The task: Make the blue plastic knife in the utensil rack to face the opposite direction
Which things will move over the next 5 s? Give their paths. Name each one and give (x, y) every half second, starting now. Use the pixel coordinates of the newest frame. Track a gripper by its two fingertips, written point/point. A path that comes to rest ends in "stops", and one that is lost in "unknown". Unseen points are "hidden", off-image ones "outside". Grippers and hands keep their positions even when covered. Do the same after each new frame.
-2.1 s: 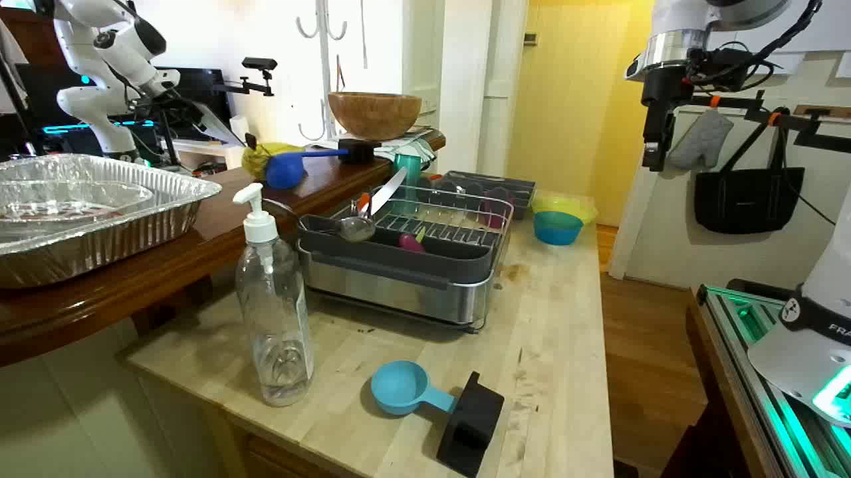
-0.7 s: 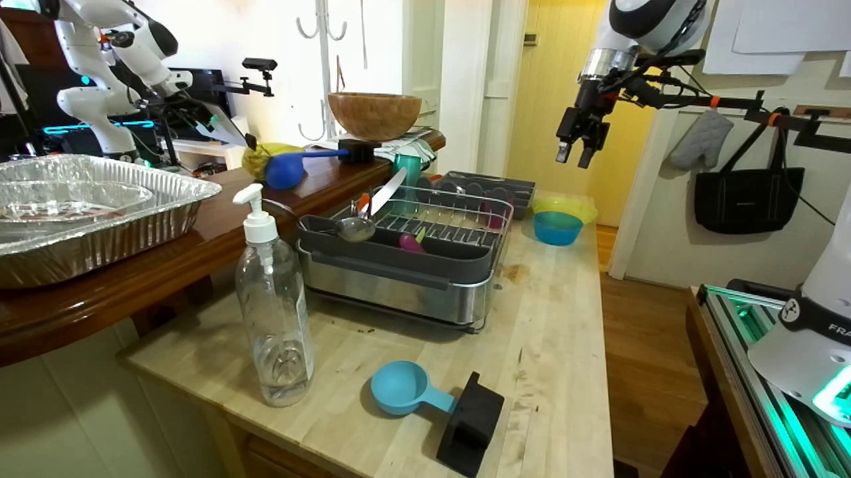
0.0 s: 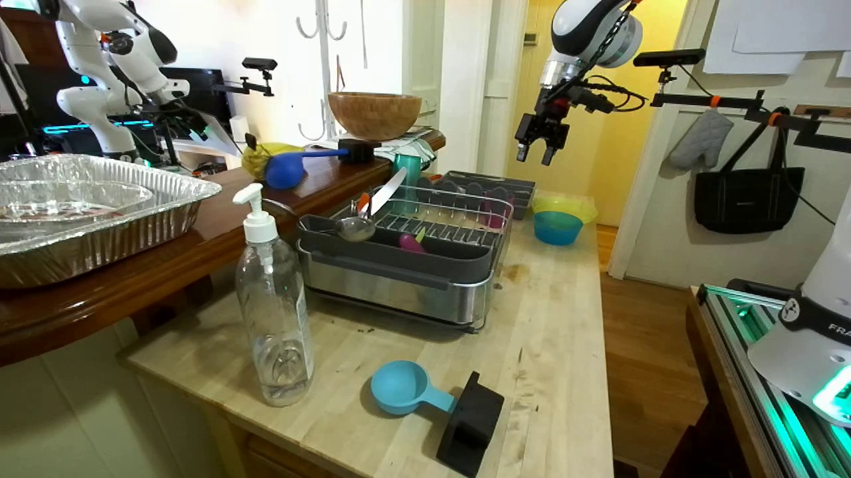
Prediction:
gripper: (545, 165)/(522, 162) (538, 160)/(514, 158) (537, 159)/(513, 156) (524, 159)/(499, 155) (511, 163)/(486, 160) (503, 163)/(482, 162) (502, 164)/(483, 164) (502, 164)/(482, 164) (498, 161)/(482, 163) (500, 168)/(488, 172) (501, 176)/(490, 181)

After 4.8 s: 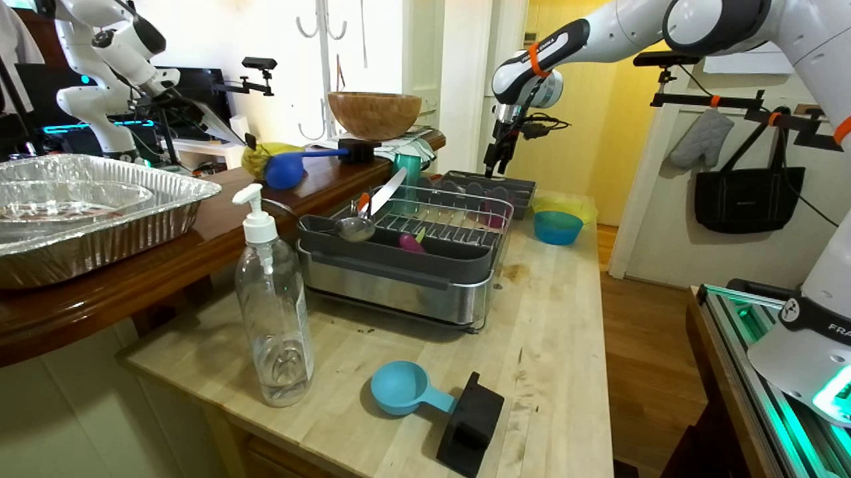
gripper: (501, 174)/(489, 179) (501, 178)/(490, 184) (500, 182)/(488, 186) (498, 183)/(487, 188) (498, 186)/(486, 191) (498, 188)/(485, 193) (499, 189)/(486, 193) (500, 189)/(486, 194) (498, 189)/(484, 193) (494, 190)/(479, 193) (492, 178)/(476, 182)

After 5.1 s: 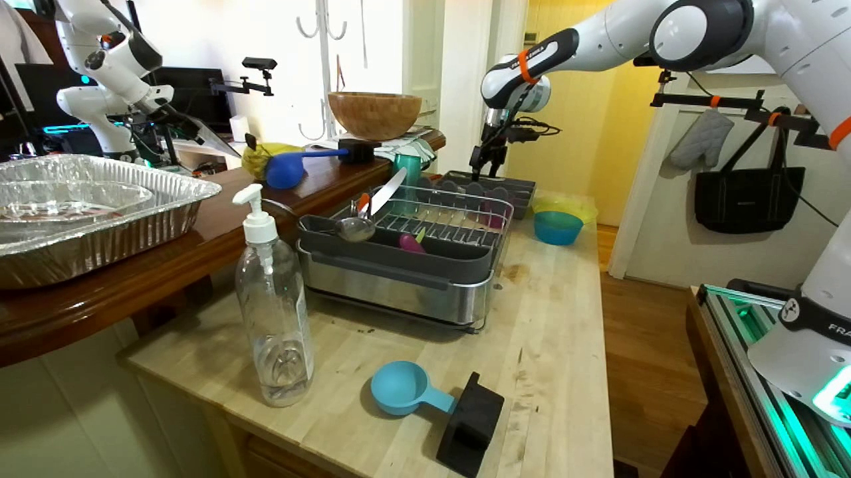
gripper: (492, 178)/(476, 181) (492, 182)/(476, 185) (491, 188)/(478, 191) (493, 190)/(478, 192) (492, 190)/(478, 193) (493, 191)/(479, 194) (494, 192)/(483, 194) (496, 194)/(487, 195) stops

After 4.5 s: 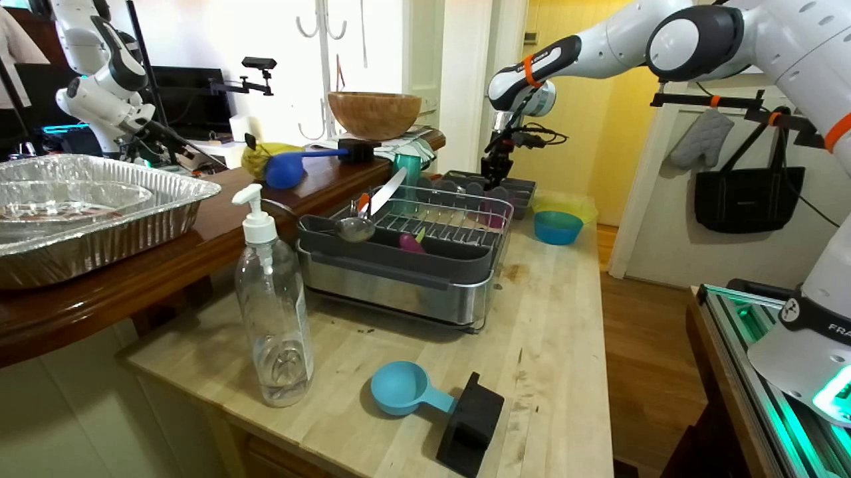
blue plastic knife: hidden hidden hidden (491, 187) (496, 181) (500, 173) (505, 168) (514, 168) (522, 172) stops
gripper: (495, 191)/(488, 192) (494, 190)/(490, 190) (492, 187)/(491, 187) (492, 186)/(491, 186) (500, 178)/(498, 178) (505, 167)/(504, 166) (510, 159)/(508, 159) (521, 156)/(520, 156) (528, 163)/(527, 163) stops

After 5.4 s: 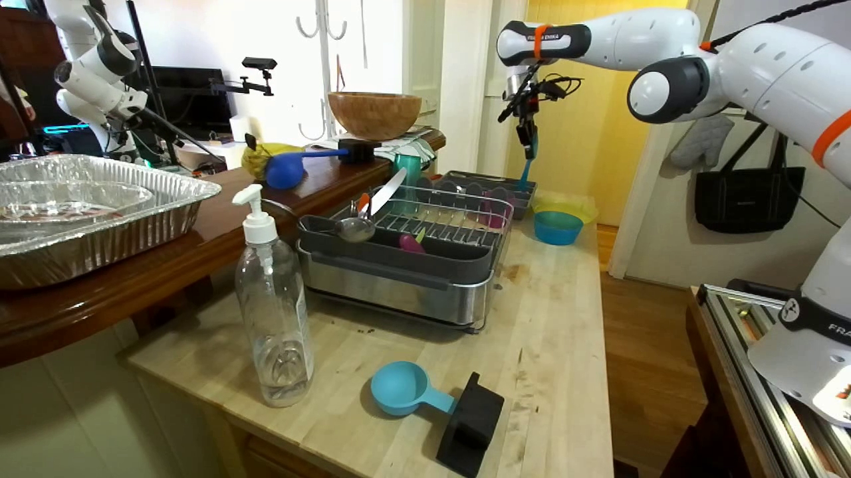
blue plastic knife: (527, 167) (528, 166) (526, 168) (520, 169) (514, 171) (511, 172) (509, 176) (508, 184) stops
gripper: (532, 159)/(531, 159) (531, 164)/(530, 164) (530, 166)/(529, 166) (524, 165)/(523, 166) (515, 165)/(514, 165) (514, 165)/(513, 165) (508, 168)/(504, 170) (505, 172)/(493, 179) (505, 161)/(489, 168) (515, 148)/(493, 152) (527, 154)/(502, 157)

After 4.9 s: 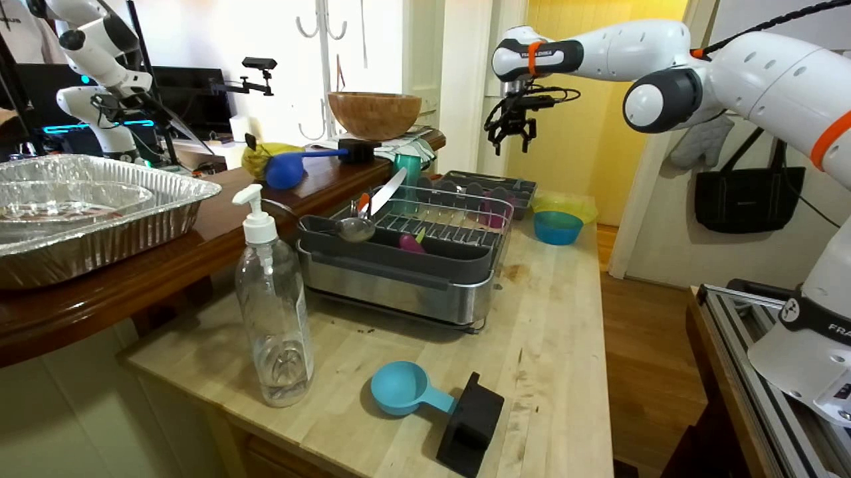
blue plastic knife: (513, 185) (513, 185) (513, 185) (513, 185) (513, 185) (513, 185) (516, 183) (517, 182) (519, 172) (515, 167) (510, 171)
gripper: (525, 152)/(500, 155) (527, 162)/(501, 162) (528, 167)/(502, 167) (528, 169)/(503, 169) (531, 176)/(505, 176) (531, 183)/(507, 183) (522, 184)/(512, 184) (520, 186)/(516, 186) (521, 176)/(518, 176) (519, 168)/(516, 169) (509, 173)/(507, 174)

